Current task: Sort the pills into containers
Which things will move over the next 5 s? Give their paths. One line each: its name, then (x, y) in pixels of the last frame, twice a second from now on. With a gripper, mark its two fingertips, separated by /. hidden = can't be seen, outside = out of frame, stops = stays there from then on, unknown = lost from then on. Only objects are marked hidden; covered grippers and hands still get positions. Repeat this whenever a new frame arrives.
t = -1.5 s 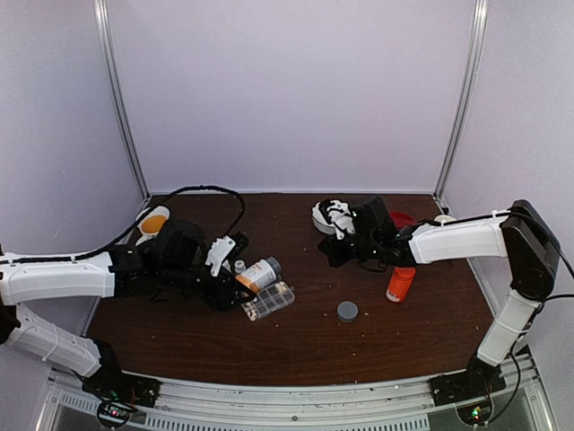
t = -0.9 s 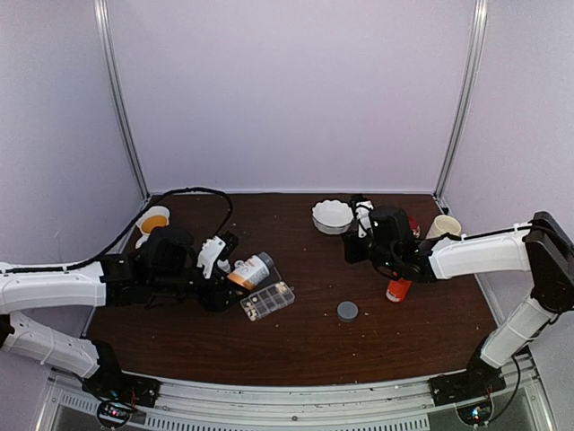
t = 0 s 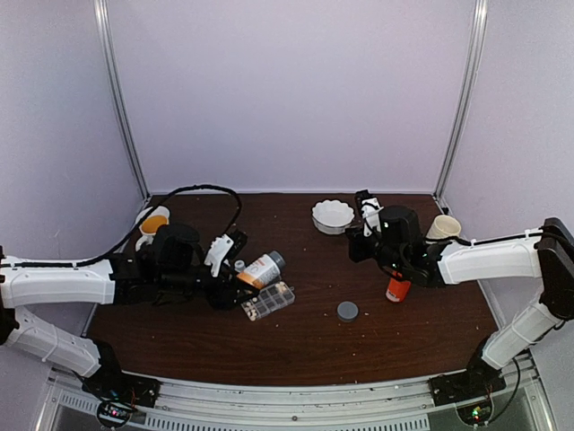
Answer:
white and orange pill bottle: (261, 271) (264, 277) (268, 282) (270, 286) stops
robot's left gripper: (245, 280)/(257, 291) (245, 283)/(256, 294) (254, 293)/(266, 303) (252, 291)/(265, 301) (250, 292)/(264, 303) (253, 293)/(267, 303) stops

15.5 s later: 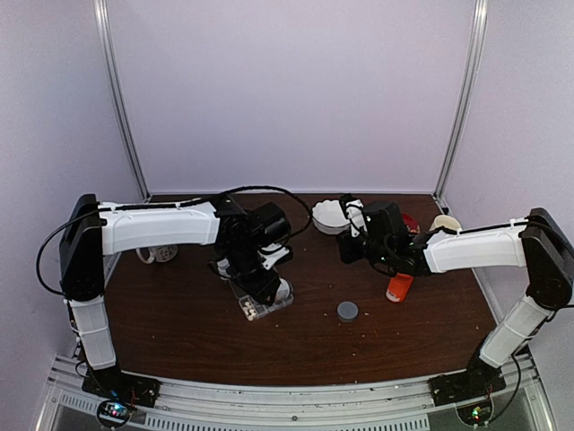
robot's right gripper: (338, 238)/(338, 238) (338, 238)/(338, 238) (338, 238)/(338, 238) (337, 236)/(337, 236) (337, 237)/(337, 237) (336, 237)/(336, 237) (336, 237)/(336, 237) (330, 241)/(330, 241) (312, 265)/(312, 265) (298, 275)/(298, 275) (282, 286)/(282, 286)

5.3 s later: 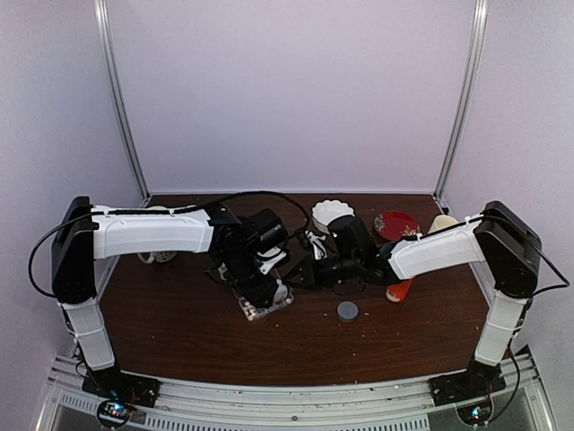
white and orange pill bottle: (272, 288) (272, 288) (271, 289) (274, 285) (274, 286) (276, 287) (268, 290) (250, 255) (204, 210) (167, 183) (173, 184)
robot's left gripper: (253, 293)/(268, 305) (254, 293)/(269, 305) (253, 293)/(268, 305) (255, 291)/(271, 302) (256, 292)/(271, 303) (259, 293)/(274, 304) (250, 296)/(265, 308) (240, 282)/(253, 294) (192, 200)/(203, 218) (169, 191)/(179, 212) (173, 192)/(183, 213)
robot's right gripper: (283, 282)/(283, 282) (284, 281)/(284, 281) (282, 283)/(282, 283) (288, 272)/(288, 272) (287, 279)/(287, 279) (289, 271)/(289, 271) (315, 265)/(316, 264) (339, 292)/(359, 279) (338, 311)/(360, 296) (339, 314)/(359, 300) (339, 317)/(356, 304)

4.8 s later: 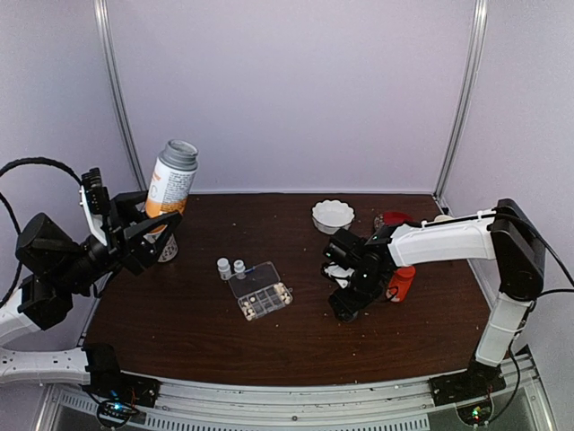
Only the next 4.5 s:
white and orange pill bottle: (170, 184) (176, 184) (216, 209) (256, 235) (275, 248) (281, 255) (280, 267) (278, 265) (279, 251) (280, 227)
grey bottle cap: (347, 312) (347, 312) (340, 277) (332, 242) (321, 231) (309, 236) (307, 252) (305, 251) (305, 239) (307, 217)
robot's left gripper: (170, 191)/(180, 212) (175, 193)/(185, 214) (204, 213)/(215, 233) (249, 242)/(250, 258) (267, 250)/(260, 267) (277, 261)/(269, 278) (277, 277)/(265, 290) (271, 274)/(260, 289) (273, 253)/(273, 280) (271, 222)/(279, 249)
robot's right gripper: (338, 317)/(357, 302) (340, 316)/(355, 304) (337, 296)/(353, 285) (332, 250)/(339, 237) (325, 232)/(325, 215) (314, 245)/(313, 227) (313, 267)/(308, 241) (308, 267)/(304, 240) (306, 252)/(313, 236) (305, 224)/(320, 225)

